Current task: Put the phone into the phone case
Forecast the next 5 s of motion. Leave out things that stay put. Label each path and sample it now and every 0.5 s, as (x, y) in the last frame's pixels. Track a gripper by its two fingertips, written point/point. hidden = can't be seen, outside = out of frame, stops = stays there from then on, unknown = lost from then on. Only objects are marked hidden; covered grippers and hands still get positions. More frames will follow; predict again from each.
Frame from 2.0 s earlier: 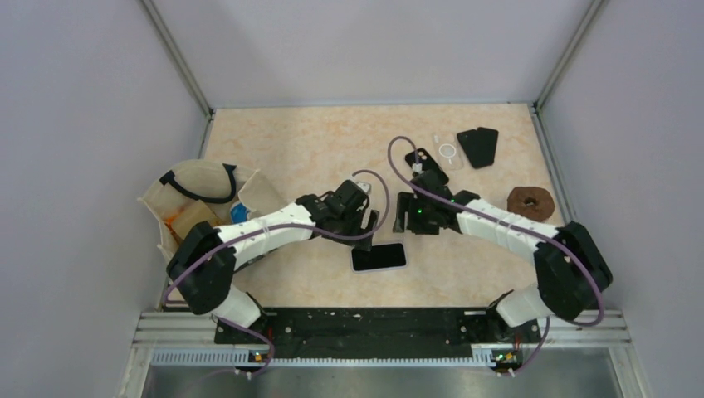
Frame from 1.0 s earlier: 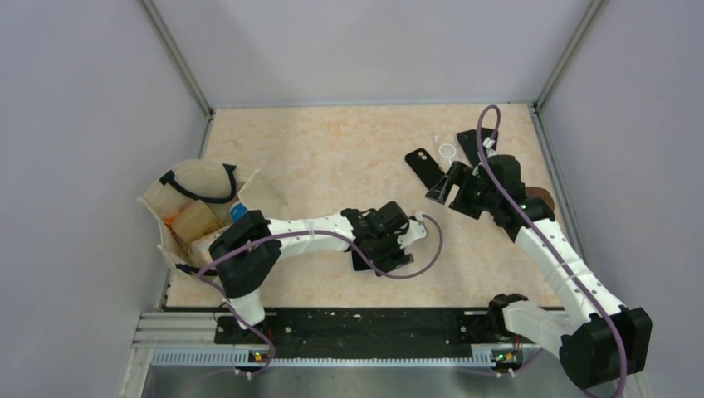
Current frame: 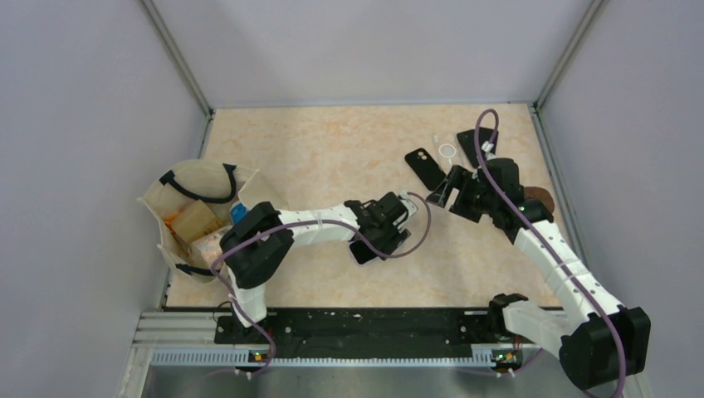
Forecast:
phone in light-edged case: (375, 246) (334, 192) (321, 180) (321, 180) (321, 180) (321, 180) hidden (321, 180) stops
black phone case: (427, 169) (427, 169) (427, 169) (427, 169) (427, 169) (428, 172) (397, 213) (386, 231) stops
robot's left gripper: (368, 234)/(385, 252) (315, 184)/(338, 186) (307, 182)/(334, 179) (310, 174)/(337, 170) (316, 184)/(342, 181) (316, 192)/(339, 188) (315, 210)/(337, 204) (318, 215)/(340, 209) (323, 215)/(345, 210) (327, 213)/(349, 208) (331, 214)/(351, 209)
robot's right gripper: (428, 198)/(449, 208) (427, 201)/(449, 211) (430, 190)/(453, 200) (441, 178)/(456, 184) (443, 172)/(454, 175) (443, 177)/(443, 177) (408, 228)/(408, 228) (410, 200)/(435, 208) (492, 133)/(496, 136) (497, 133)/(500, 136) (494, 125)/(496, 129)

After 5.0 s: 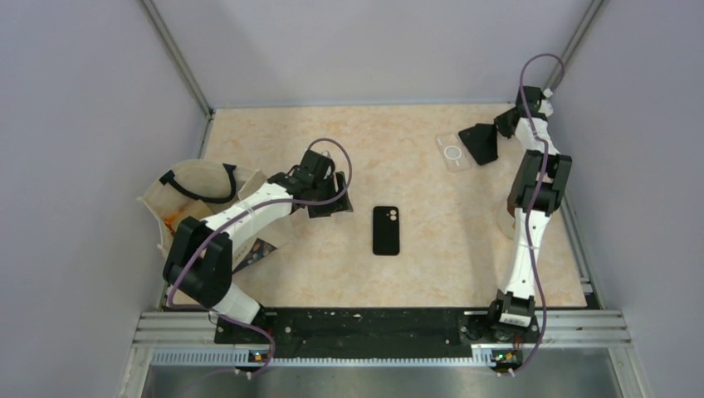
black phone: (486, 143) (480, 151) (473, 159) (473, 177) (469, 184) (467, 184) (465, 184) (462, 186) (458, 195) (454, 203) (450, 207)
black phone with purple edge: (477, 146) (474, 156) (470, 166) (470, 183) (465, 191) (465, 191) (465, 191) (466, 190) (467, 188) stops
clear case with white ring: (452, 153) (443, 161) (434, 169) (427, 178) (424, 178) stops
robot's right gripper: (495, 126)/(497, 129) (487, 124)/(490, 127) (467, 138)/(470, 140) (467, 155)/(479, 165) (460, 178)/(484, 185) (447, 180)/(474, 182) (448, 183)/(475, 181) (445, 184)/(472, 183) (443, 191)/(469, 193) (441, 211)/(468, 213) (436, 216)/(463, 218)

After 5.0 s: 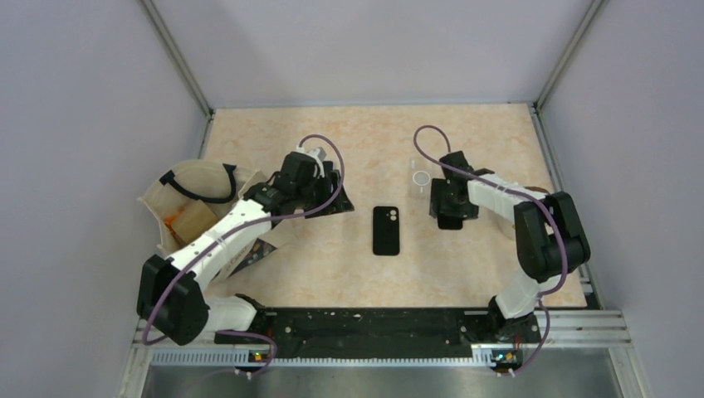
black phone: (450, 207) (444, 216) (429, 238) (428, 241) (428, 243) (417, 236) (405, 228) hidden (389, 220) (391, 219) hidden
robot's left gripper: (331, 212)/(353, 208) (347, 224)/(367, 218) (386, 220)/(405, 213) (406, 226)/(422, 220) (421, 232)/(427, 230) (419, 226)/(421, 225) (404, 219)/(407, 218) (399, 220)/(401, 218) (397, 220)/(400, 219) (396, 220)/(409, 213) (380, 213)/(401, 202)
robot's right gripper: (435, 216)/(462, 218) (433, 226)/(452, 229) (420, 247)/(438, 252) (418, 250)/(436, 255) (419, 250)/(436, 255) (407, 239)/(430, 240) (397, 234)/(413, 231) (397, 233)/(405, 231) (398, 233)/(401, 233) (405, 231)/(408, 231) (420, 231)/(421, 231)

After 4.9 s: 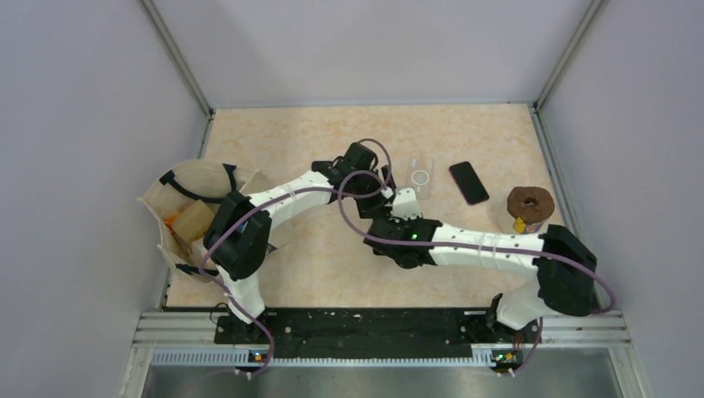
black phone: hidden (399, 225) (396, 228) (394, 230) (392, 230) (387, 227) stops
robot's left gripper: (384, 215)/(404, 205) (362, 211)/(379, 206) (353, 225)/(363, 222) (356, 228)/(365, 225) (363, 234)/(371, 232) stops
robot's right gripper: (416, 231)/(418, 231) (414, 220)/(416, 220) (401, 229)/(402, 229) (399, 230)/(401, 231) (397, 230)/(398, 230) (390, 226)/(391, 227) (387, 227)/(389, 227) (382, 231)/(388, 232) (381, 236)/(396, 238) (388, 238)/(403, 240) (391, 239)/(397, 239)

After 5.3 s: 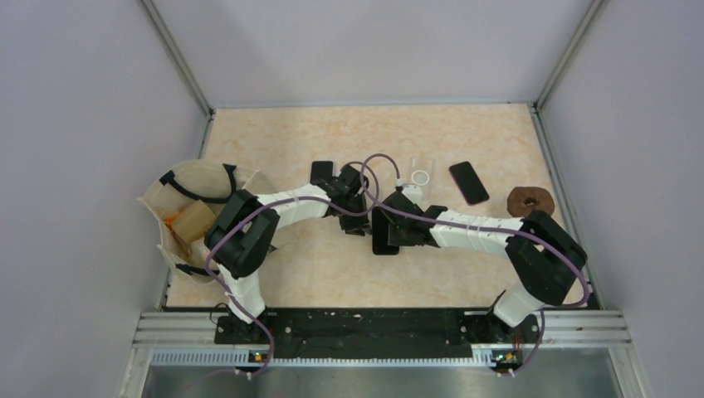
black phone case: (386, 231) (386, 231) (386, 231) (386, 231) (386, 231) (386, 231) (386, 231) (386, 231) (397, 238) (405, 248) (400, 256)
black phone: (385, 230) (385, 230) (385, 230) (385, 230) (385, 230) (386, 230) (386, 230) (386, 230) (397, 237) (405, 248) (400, 256)
robot's left gripper: (365, 234)/(371, 233) (365, 235)/(371, 233) (365, 235)/(371, 233) (365, 234)/(371, 233) (365, 234)/(372, 232) (363, 213)/(371, 210) (363, 212)/(369, 209) (365, 211)/(371, 208) (379, 211)/(385, 209) (396, 236)/(403, 235) (361, 250)/(371, 248)
robot's right gripper: (390, 240)/(396, 240) (392, 241)/(400, 241) (398, 242)/(398, 242) (396, 245)/(397, 245) (395, 239)/(401, 240) (394, 227)/(400, 228) (398, 228)/(398, 228) (393, 227)/(399, 227) (409, 209)/(423, 213) (419, 230)/(431, 233) (415, 248)/(427, 250)

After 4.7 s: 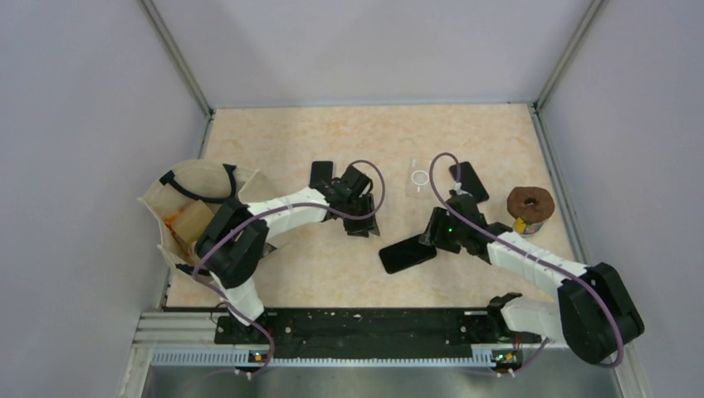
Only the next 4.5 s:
black phone case: (407, 254) (396, 258) stops
robot's left gripper: (369, 236)/(379, 234) (348, 262)/(359, 260) (350, 265)/(361, 263) (353, 265)/(363, 263) stops
robot's right gripper: (420, 239)/(434, 243) (407, 249)/(420, 251) (407, 253)/(419, 254) (417, 259)/(424, 260) (421, 260)/(422, 260) (420, 262)/(421, 262) (420, 249)/(426, 250) (411, 241)/(417, 241) (415, 249)/(423, 250) (413, 250)/(420, 250)

